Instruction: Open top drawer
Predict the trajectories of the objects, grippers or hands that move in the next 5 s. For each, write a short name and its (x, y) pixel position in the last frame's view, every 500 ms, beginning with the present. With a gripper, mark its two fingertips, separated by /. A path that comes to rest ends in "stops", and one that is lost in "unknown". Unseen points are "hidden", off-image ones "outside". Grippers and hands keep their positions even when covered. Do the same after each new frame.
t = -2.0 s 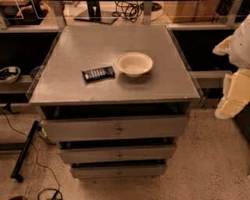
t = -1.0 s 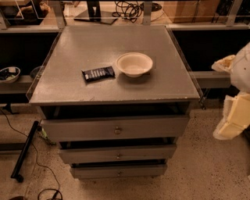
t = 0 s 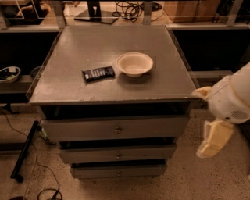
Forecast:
robot gripper: (192, 94)/(198, 155) (189, 102)/(194, 160) (187, 104)/(190, 162) (186, 107)/(183, 161) (181, 109)/(177, 160) (175, 110)/(170, 161) (162, 111)/(159, 160) (155, 107)/(151, 152) (152, 106)/(147, 150) (151, 107)/(146, 151) (150, 110)/(145, 152)

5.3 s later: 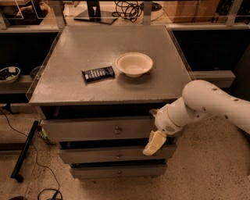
grey top drawer: (116, 121) (116, 121) (116, 121) (116, 121) (116, 121) (116, 121) (116, 121) (116, 123) (116, 127) stops
robot gripper: (150, 111)/(144, 153) (149, 111)/(144, 153) (149, 110)/(142, 152) (148, 109)/(141, 151) (147, 110)/(140, 151) (145, 111)/(139, 152) (144, 112)/(137, 149) (142, 116)/(137, 140) (139, 124)/(138, 133) (139, 126)/(139, 135) (139, 126)/(139, 136)

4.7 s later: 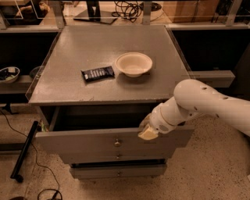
grey top drawer: (116, 128) (116, 128) (116, 130) (116, 131) (116, 133) (116, 134) stops
robot gripper: (139, 126)/(139, 136) (140, 127)/(139, 136) (141, 129)/(141, 137) (142, 131)/(142, 140) (144, 133)/(143, 142) (146, 136)/(145, 144) (153, 142)/(153, 146) (153, 142)/(153, 147) (153, 142)/(152, 150) (161, 127)/(151, 165) (163, 126)/(150, 173)

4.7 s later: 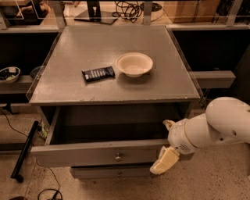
grey top drawer: (116, 135) (116, 135) (116, 135) (116, 138) (116, 139) (116, 140) (117, 142) (117, 146) (117, 149) (117, 153) (117, 155)
robot gripper: (163, 122)/(151, 170) (163, 128)/(150, 174) (160, 133)/(150, 167) (157, 139)/(151, 158) (155, 143)/(152, 157) (155, 145)/(152, 159) (157, 148)/(154, 161) (158, 157)/(156, 168) (161, 163)/(159, 174) (163, 167)/(162, 179) (166, 172)/(164, 183)

